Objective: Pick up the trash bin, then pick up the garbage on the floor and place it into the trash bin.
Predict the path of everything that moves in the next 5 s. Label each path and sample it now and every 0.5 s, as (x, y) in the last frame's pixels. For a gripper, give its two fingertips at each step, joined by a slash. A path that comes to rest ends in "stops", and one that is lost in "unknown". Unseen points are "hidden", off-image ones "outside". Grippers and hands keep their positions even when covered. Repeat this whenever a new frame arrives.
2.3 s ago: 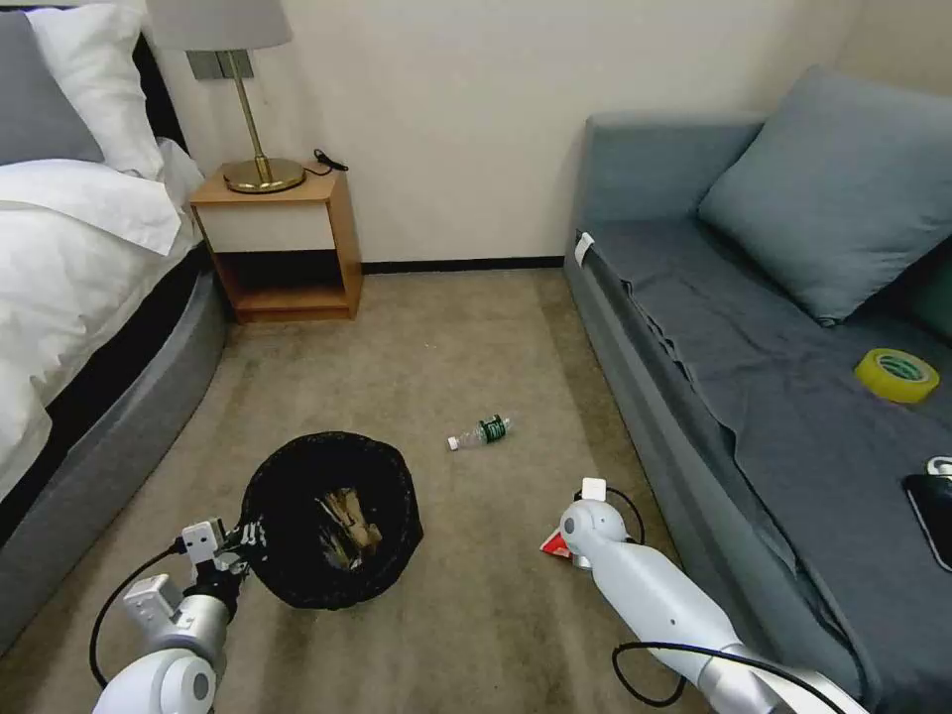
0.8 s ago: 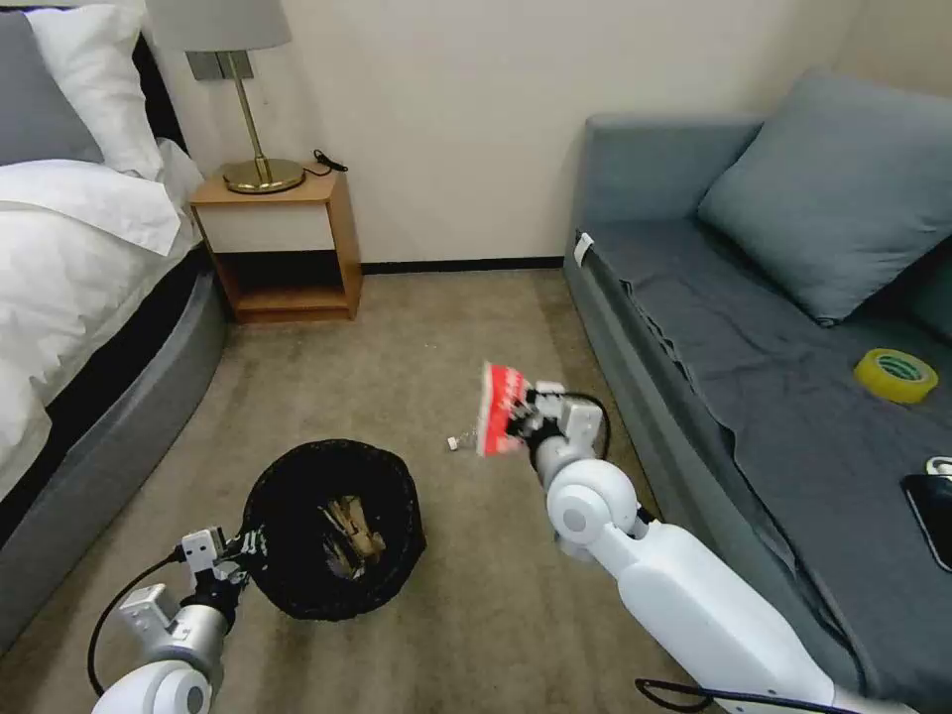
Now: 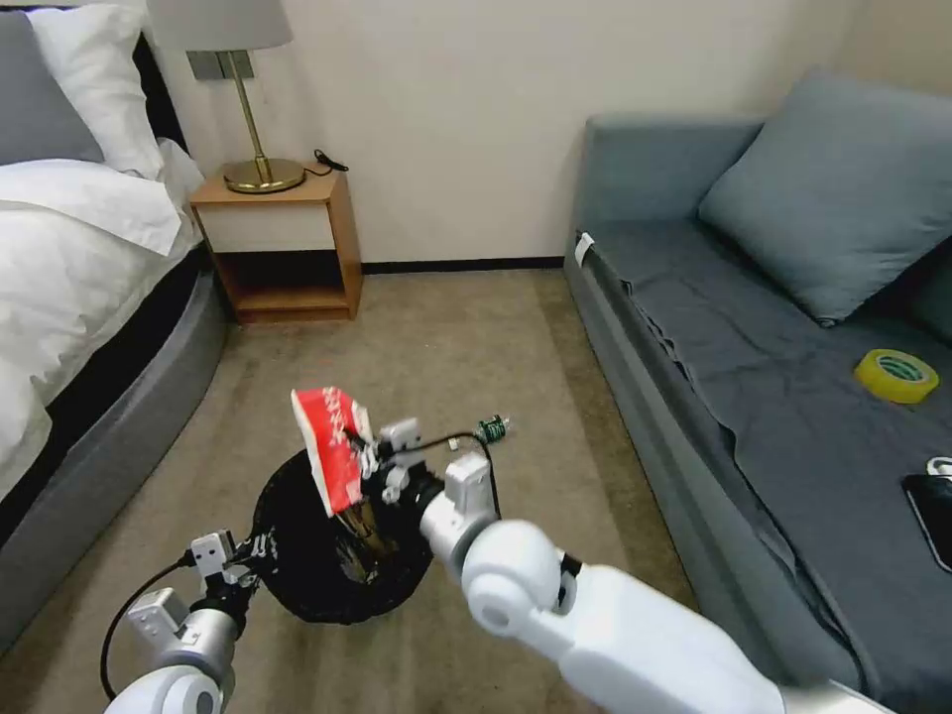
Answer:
red and white wrapper: (333, 448) (340, 516) (350, 532) (359, 535) (367, 539) (370, 539) (367, 537) (364, 535) stops
clear plastic bottle with green label: (480, 433) (480, 433) (480, 433) (480, 433) (480, 433) (480, 433) (480, 433) (480, 433) (480, 440) (480, 460) (483, 499)
robot's left gripper: (273, 520)/(276, 519) (280, 519)/(283, 518) (288, 523)/(290, 522) (284, 525)/(286, 524) (273, 520)/(276, 519) (268, 515)/(271, 514) (264, 515)/(267, 514) (263, 513)/(265, 512) (262, 514)/(265, 513) (261, 514)/(264, 513) (255, 513)/(257, 512)
robot's right gripper: (350, 438)/(350, 438) (354, 506)/(354, 506) (399, 501)/(368, 520) (503, 440)/(443, 472) (595, 440)/(527, 463) (645, 451)/(570, 468) (635, 460)/(560, 477) (629, 467)/(555, 484) (624, 468)/(552, 486) (618, 467)/(547, 487) (612, 466)/(542, 487)

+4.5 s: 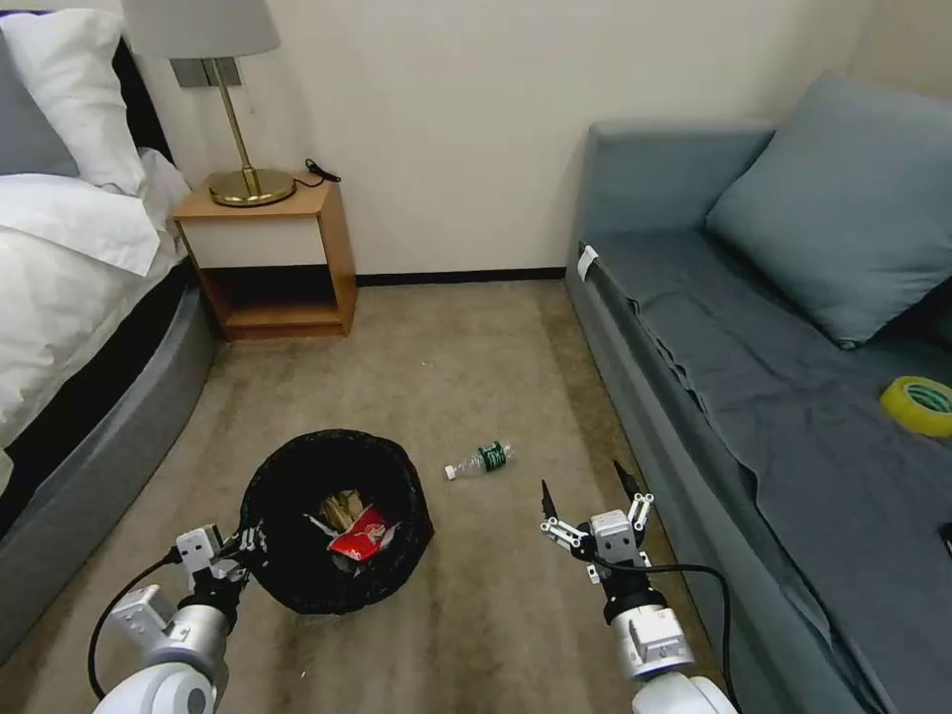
trash bin with black liner: (336, 522) (331, 522) (326, 522) (321, 522) (313, 515) (300, 514) (293, 519) (288, 525) stops
red and white wrapper: (363, 535) (357, 535) (352, 535) (347, 535) (339, 529) (329, 529) (323, 534) (318, 540) stops
clear plastic bottle with green label: (480, 460) (483, 499) (485, 538) (488, 577) (488, 577) (488, 577) (488, 577) (488, 577) (488, 577) (491, 579) (497, 579)
robot's left gripper: (261, 514)/(264, 513) (255, 513)/(257, 512) (251, 515)/(254, 513) (245, 518)/(247, 517) (241, 507)/(244, 506) (223, 514)/(225, 512) (227, 513)/(229, 511) (212, 527)/(215, 525) stops
robot's right gripper: (618, 467)/(547, 487) (612, 466)/(542, 487) (605, 466)/(537, 487) (575, 469)/(511, 492) (522, 464)/(467, 483) (504, 506)/(451, 505) (526, 559)/(473, 547) (522, 571)/(472, 556) (519, 579)/(471, 564) (514, 580)/(481, 571) (507, 574)/(495, 571)

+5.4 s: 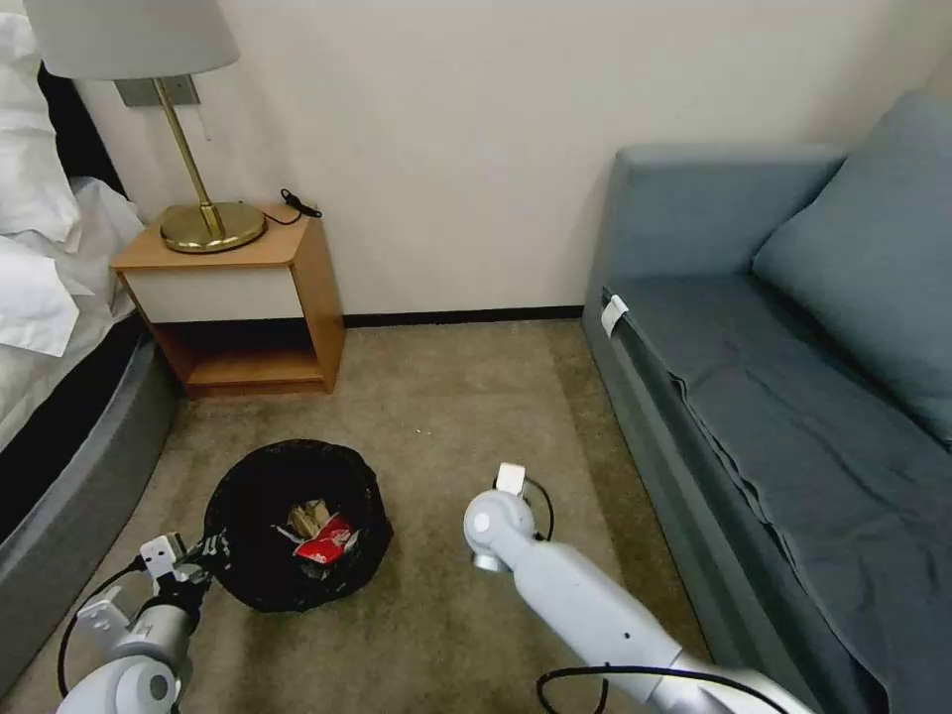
trash bin with black liner: (297, 525) (308, 515) (314, 512) (315, 516) (317, 515) (316, 516) (317, 519) (318, 522) (329, 521) (331, 529) (334, 537)
red and white wrapper: (326, 540) (338, 530) (342, 528) (345, 534) (344, 535) (340, 537) (341, 541) (347, 555) (354, 553) (357, 558) (359, 563)
clear plastic bottle with green label: hidden (476, 390) (347, 358) (318, 454) (306, 485) (308, 506) (315, 525) (364, 528) (369, 528) (369, 534) (369, 540)
robot's left gripper: (225, 523)/(228, 522) (238, 510)/(240, 509) (239, 509)/(241, 508) (243, 517)/(245, 515) (244, 515)/(246, 513) (242, 517)/(244, 515) (244, 518)/(247, 517) (245, 523)/(248, 521) (254, 524)/(257, 522) (261, 547)/(263, 545) (258, 552)/(270, 543)
robot's right gripper: (515, 523)/(508, 521) (459, 376)/(450, 376) (349, 368)/(338, 372) (329, 449)/(319, 456) (319, 485)/(309, 493) (340, 479)/(297, 515) (359, 484)/(303, 539) (370, 452)/(314, 504) (516, 407)/(455, 440) (620, 414)/(548, 438) (651, 431)/(574, 449)

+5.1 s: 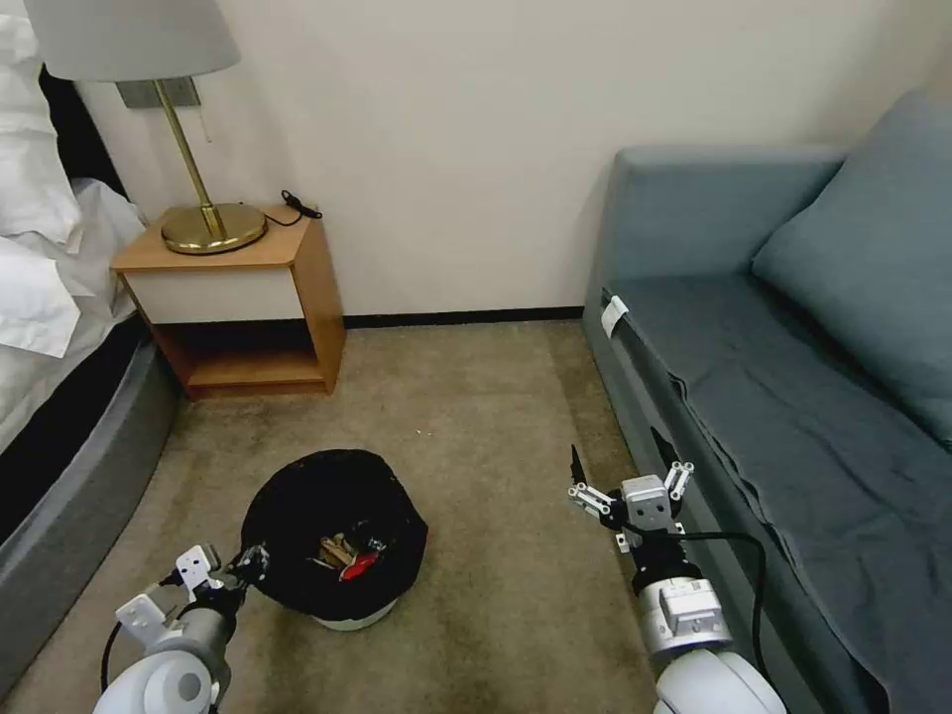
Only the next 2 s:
robot's left gripper: (254, 553)/(269, 541) (212, 543)/(267, 523) (214, 500)/(285, 498) (243, 500)/(313, 487) (295, 501)/(362, 495)
robot's right gripper: (655, 433)/(576, 451) (679, 456)/(596, 468) (717, 481)/(626, 484) (733, 498)/(641, 493) (743, 492)/(651, 483)

